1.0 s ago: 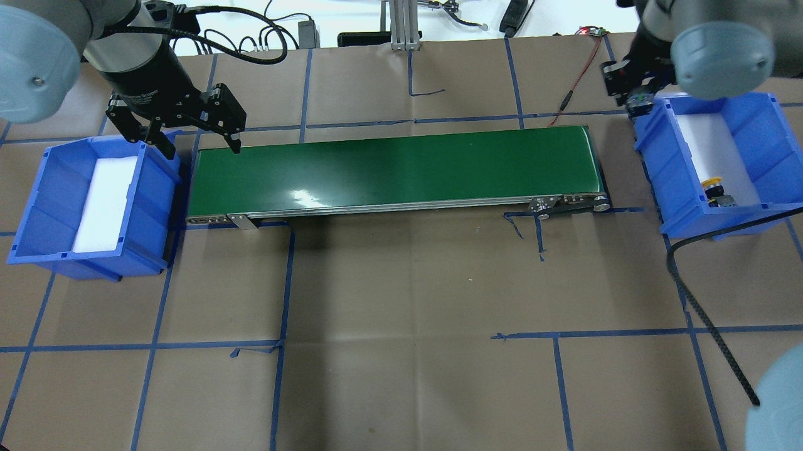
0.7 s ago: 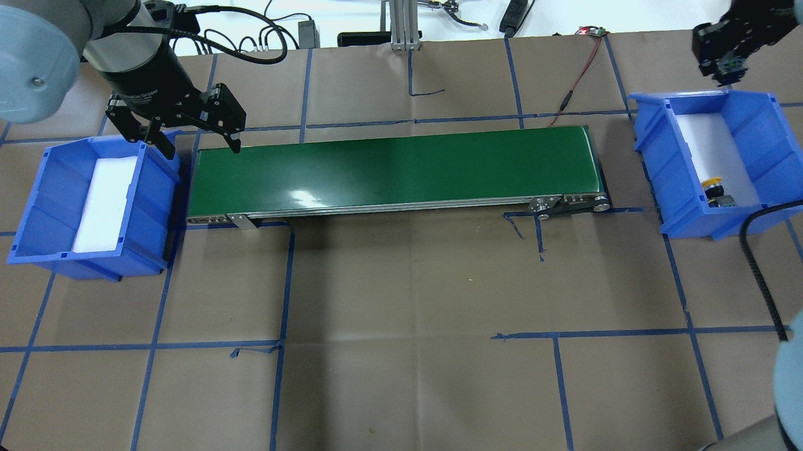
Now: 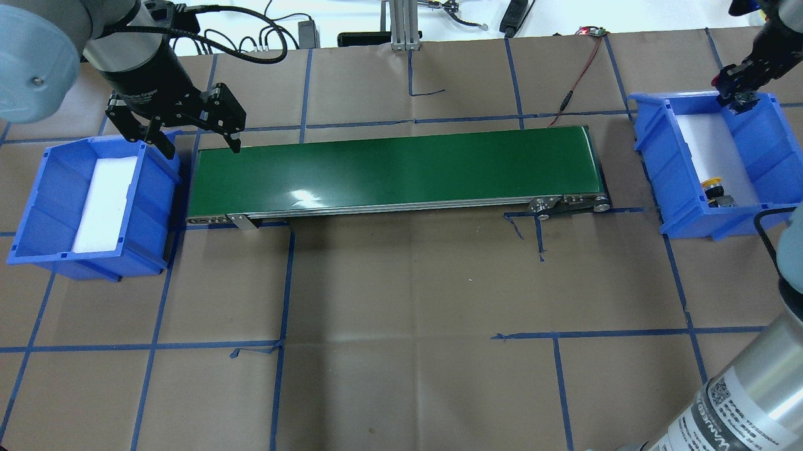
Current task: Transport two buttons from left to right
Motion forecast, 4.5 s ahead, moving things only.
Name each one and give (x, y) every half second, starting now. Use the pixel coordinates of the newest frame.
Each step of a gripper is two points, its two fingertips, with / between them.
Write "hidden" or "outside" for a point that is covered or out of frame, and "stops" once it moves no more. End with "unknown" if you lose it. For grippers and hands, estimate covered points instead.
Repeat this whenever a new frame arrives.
red-capped push button: (737, 95) (720, 114) (707, 132) (700, 140) (698, 142) (698, 142) (698, 142) hidden hidden hidden
robot's right gripper: (727, 98)/(748, 91) (701, 126)/(720, 120) (694, 136)/(713, 132) (691, 140)/(711, 136) (690, 131)/(731, 123) (725, 88)/(780, 78) (664, 77)/(730, 75) (559, 131)/(626, 133) (547, 148)/(614, 150) (548, 152)/(615, 154)

